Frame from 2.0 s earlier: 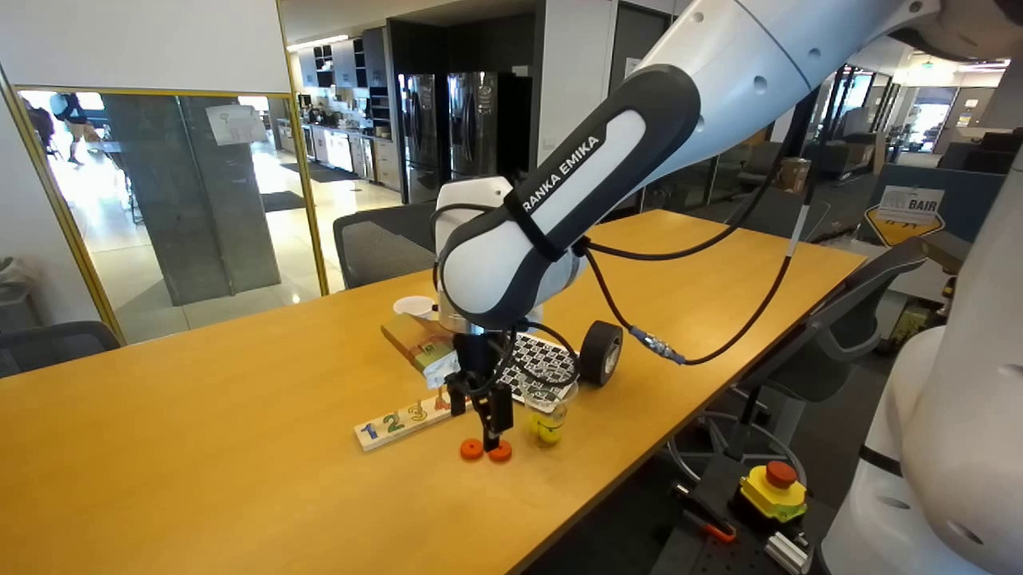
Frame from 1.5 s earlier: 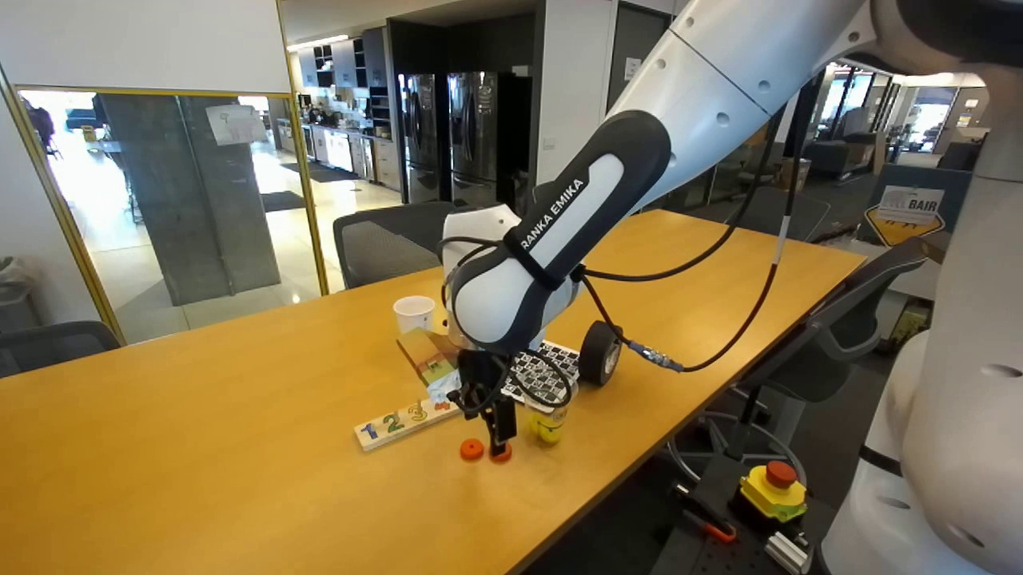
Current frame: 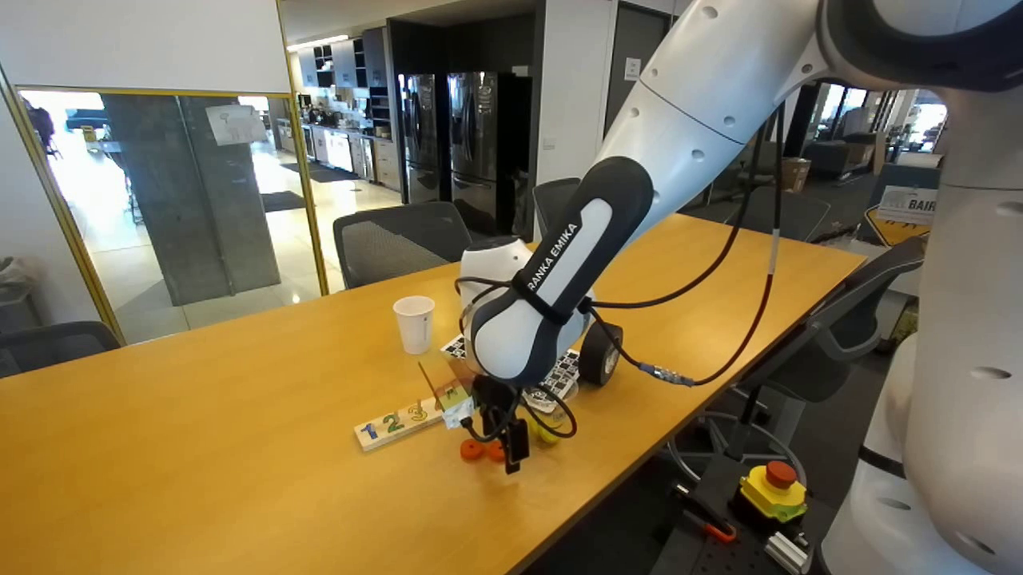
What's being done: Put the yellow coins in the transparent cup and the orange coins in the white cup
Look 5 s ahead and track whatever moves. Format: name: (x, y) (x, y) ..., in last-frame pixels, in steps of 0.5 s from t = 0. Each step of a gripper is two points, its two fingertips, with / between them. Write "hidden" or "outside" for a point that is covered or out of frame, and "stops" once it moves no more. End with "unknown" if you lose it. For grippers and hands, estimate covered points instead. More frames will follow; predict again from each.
orange coin: (500, 452) (499, 450) (497, 449) (493, 439) (475, 388) (448, 327) (430, 301) (416, 297) (409, 297) hidden hidden
gripper: (513, 469)/(491, 435) (514, 465)/(493, 431) (508, 458)/(495, 436) (503, 451)/(494, 435) (485, 395)/(474, 382) (459, 329)/(447, 319) (442, 306)/(429, 298) (426, 301)/(413, 294) (423, 305)/(403, 295) (420, 305)/(390, 290) (407, 316)/(377, 301)

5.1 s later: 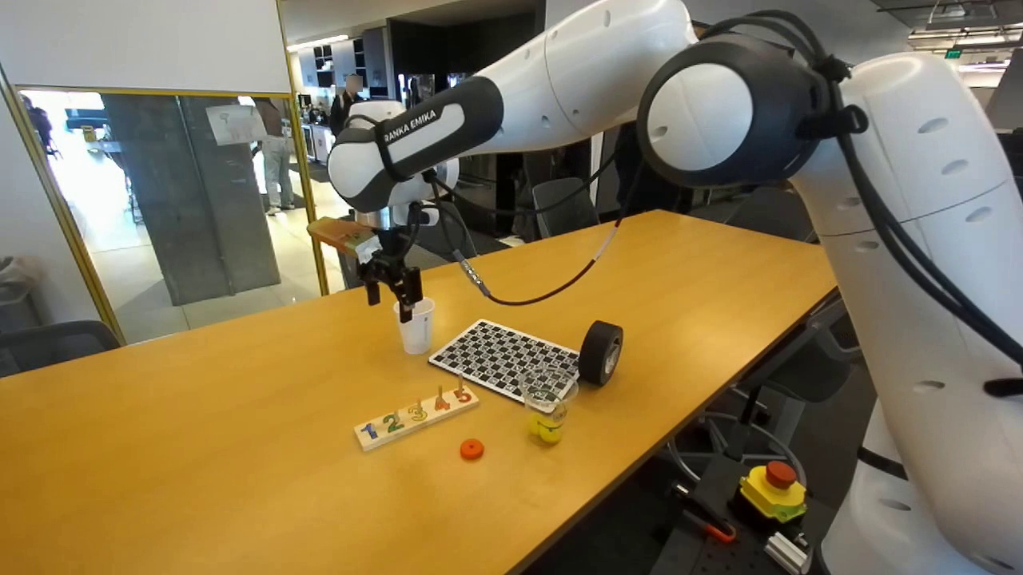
orange coin: (472, 449) (472, 449) (472, 449) (472, 449) (472, 449) (472, 449) (472, 449) (470, 445) (465, 416) (452, 354) (435, 314)
gripper: (407, 321)/(378, 305) (434, 367)/(404, 351) (470, 422)/(440, 398) (482, 448)/(451, 419) (483, 453)/(452, 423) (485, 458)/(455, 428) (488, 460)/(458, 430) (479, 454)/(465, 440) (476, 431)/(463, 418) (464, 356)/(450, 346) (445, 316)/(431, 308)

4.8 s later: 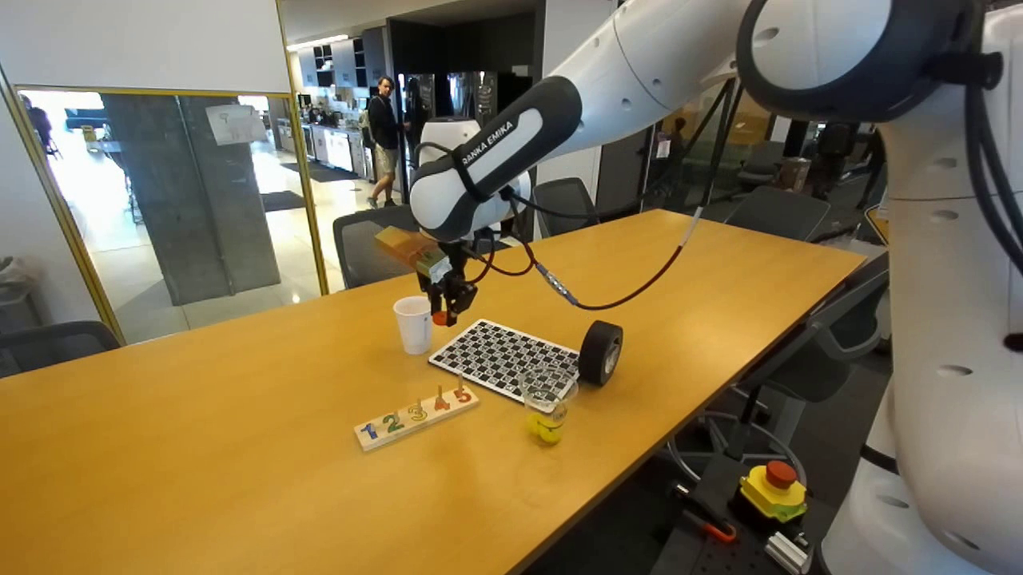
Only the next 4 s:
orange coin: (441, 318) (425, 307) (415, 299) hidden hidden hidden hidden hidden hidden
gripper: (452, 324)/(438, 315) (436, 312)/(421, 305) (425, 303)/(411, 296) (427, 303)/(403, 293) (428, 294)/(393, 283) (450, 263)/(401, 261) (514, 260)/(461, 269) (588, 296)/(541, 314) (635, 320)/(603, 341)

